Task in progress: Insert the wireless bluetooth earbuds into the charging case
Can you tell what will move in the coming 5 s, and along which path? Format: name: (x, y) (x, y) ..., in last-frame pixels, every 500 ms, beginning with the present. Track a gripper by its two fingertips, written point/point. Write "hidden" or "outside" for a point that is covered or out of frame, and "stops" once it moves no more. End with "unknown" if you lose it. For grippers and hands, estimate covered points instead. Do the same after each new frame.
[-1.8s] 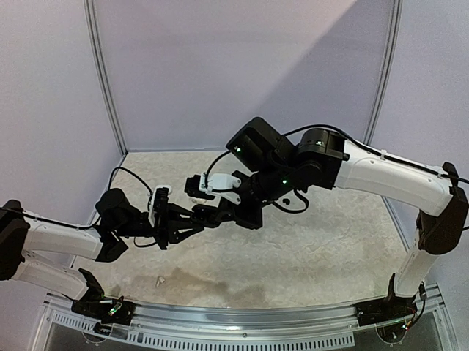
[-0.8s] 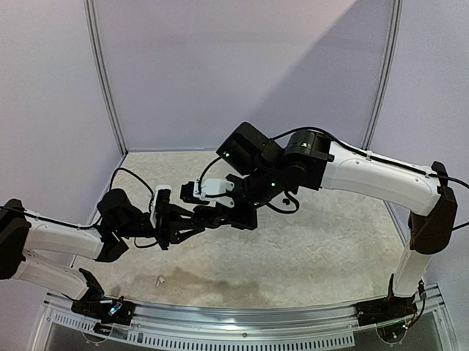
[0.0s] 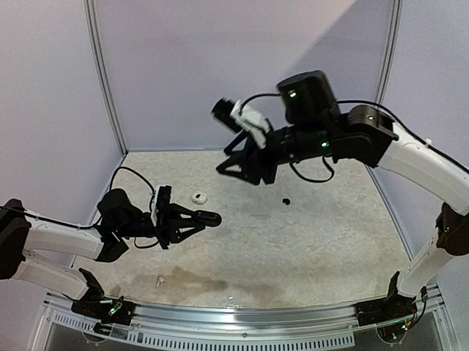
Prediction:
black charging case: (207, 218) (208, 202) (204, 200) (203, 200) (202, 199) (202, 198) (203, 199) (207, 207) stops
black earbud: (286, 201) (286, 201) (286, 201) (286, 201) hidden hidden (243, 266) stops
robot's left gripper: (204, 217)/(204, 225) (205, 209)/(206, 215) (200, 202)/(204, 206) (200, 202)/(203, 206) (199, 202)/(202, 206) (198, 201)/(202, 205) (199, 202)/(202, 206) (205, 208)/(206, 214) (206, 213)/(206, 220) (207, 209)/(207, 217) (207, 209)/(207, 216)
robot's right gripper: (219, 171)/(226, 153) (260, 157)/(286, 154) (282, 201)/(299, 199) (282, 201)/(292, 200) (281, 204)/(285, 202) (241, 266)/(245, 262) (229, 267)/(249, 248) (210, 200)/(225, 171) (209, 217)/(217, 190) (211, 212)/(219, 189) (211, 212)/(219, 190)

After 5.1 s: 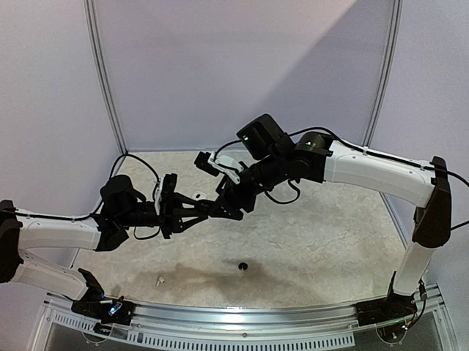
black charging case: (208, 208) (211, 211) (212, 210) (213, 206) (205, 197) stops
black earbud: (243, 266) (243, 266) (243, 266) (243, 266) (243, 266) (243, 266) (243, 267) (242, 269) (240, 272) (238, 276) (236, 262)
robot's left gripper: (207, 209)/(207, 216) (208, 213)/(208, 220) (208, 214)/(208, 221) (208, 211)/(209, 216) (202, 202)/(204, 206) stops
robot's right gripper: (211, 211)/(220, 189) (212, 210)/(221, 189) (213, 201)/(223, 181) (208, 169)/(221, 150) (239, 207)/(247, 203) (240, 257)/(245, 253) (242, 263)/(247, 259) (240, 267)/(243, 264) (238, 271)/(242, 269) (239, 275)/(240, 274) (237, 268)/(237, 268)

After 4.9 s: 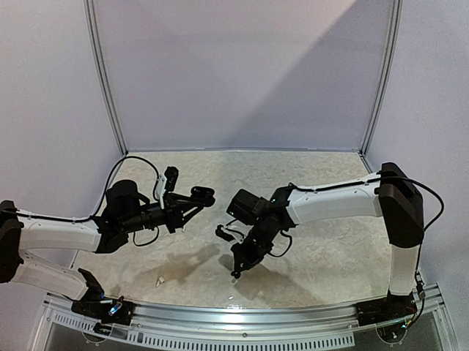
black charging case: (203, 196) (205, 194) (208, 193) (212, 192) (212, 193) hidden hidden (211, 192) (211, 187) (210, 180) (190, 176)
black earbud: (235, 275) (238, 206) (229, 159) (207, 162) hidden hidden hidden hidden hidden hidden hidden
robot's left gripper: (199, 201)/(202, 205) (200, 201)/(202, 205) (204, 197)/(205, 203) (208, 194)/(209, 200) (208, 193)/(209, 199) (208, 193)/(209, 199) (208, 192)/(209, 198) (208, 193)/(209, 198) (208, 197)/(210, 206) (205, 178)/(208, 186) (193, 181)/(196, 180)
robot's right gripper: (237, 271)/(237, 271) (245, 216)/(246, 216) (229, 147)/(229, 147) (202, 169)/(203, 168) (200, 178)/(200, 178) (202, 186)/(202, 185) (202, 189)/(202, 186) (201, 189)/(203, 176) (210, 155)/(220, 141) (220, 161)/(232, 149) (256, 164)/(280, 154)

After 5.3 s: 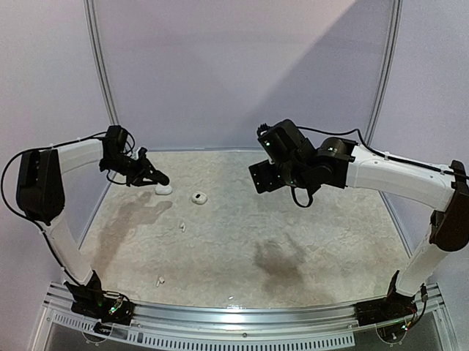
black charging case: (161, 178) (145, 203) stops
white charging case with black spot: (199, 197) (199, 197) (199, 197) (199, 197) (199, 197) (199, 197) (199, 197) hidden hidden (201, 164) (205, 161)
robot's left gripper: (158, 181)/(161, 178) (140, 205)/(147, 197) (113, 185)/(137, 176) (182, 180)/(185, 199) (184, 181)/(203, 190) (188, 189)/(206, 197) (192, 194)/(204, 199) (193, 190)/(205, 196) (191, 145)/(196, 164) (204, 147)/(209, 170) (205, 145)/(210, 168)
robot's right gripper: (254, 175)/(284, 163) (248, 171)/(280, 159) (247, 169)/(280, 157) (248, 170)/(281, 157) (251, 175)/(283, 161) (248, 174)/(281, 161) (248, 174)/(281, 161) (250, 172)/(283, 160) (252, 136)/(278, 134) (198, 163)/(219, 157) (197, 160)/(203, 159)

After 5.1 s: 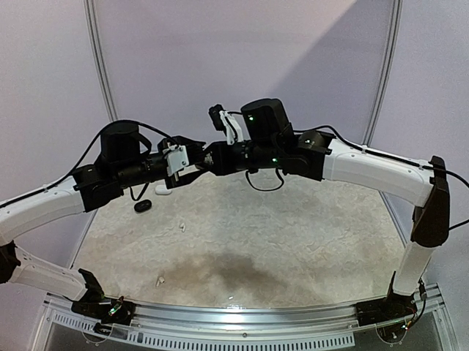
white charging case with black spot: (206, 160) (210, 170) (213, 182) (211, 193) (210, 191) (212, 187) (206, 159) (198, 148) (197, 144) (197, 152) (194, 162)
robot's left gripper: (205, 145)/(210, 168) (198, 177)/(193, 210) (199, 186)/(195, 205) (204, 187)/(201, 199) (205, 190)/(203, 197) (204, 185)/(203, 191) (198, 160)/(197, 164) (189, 151)/(188, 155) (190, 149)/(188, 162) (194, 161)/(192, 178) (194, 166)/(193, 173)
robot's right gripper: (198, 160)/(202, 160) (226, 179)/(229, 173) (214, 204)/(214, 195) (212, 202)/(212, 193) (210, 201)/(211, 193) (214, 214)/(219, 187) (218, 170)/(228, 140) (202, 157)/(206, 146) (200, 154)/(201, 148) (200, 159)/(202, 152) (199, 170)/(200, 163)

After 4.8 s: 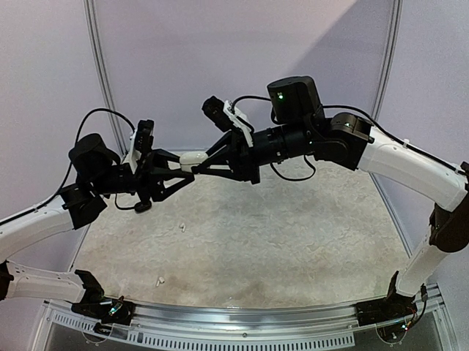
white charging case with black spot: (194, 162) (189, 158) (159, 145) (125, 162) (126, 162) (127, 162) (127, 162) (145, 167) (159, 177) (167, 190) (171, 198)
white earbud: (182, 227) (182, 227) (182, 227) (182, 227) hidden hidden hidden hidden (265, 257) stops
robot's left gripper: (194, 164)/(193, 175) (194, 165)/(193, 172) (149, 149)/(154, 150) (123, 169)/(129, 170) (124, 170)/(130, 171) (124, 170)/(130, 171) (125, 170)/(131, 171) (143, 173)/(147, 175) (158, 183)/(160, 187) (165, 194)/(166, 200) (171, 204)/(169, 211)
robot's right gripper: (199, 170)/(200, 163) (198, 170)/(200, 162) (194, 162)/(211, 150) (171, 214)/(189, 202) (178, 227)/(188, 219) (184, 225)/(187, 222) (222, 237)/(226, 234) (259, 255)/(263, 252) (250, 256)/(262, 243) (205, 207)/(222, 184) (179, 210)/(190, 179)

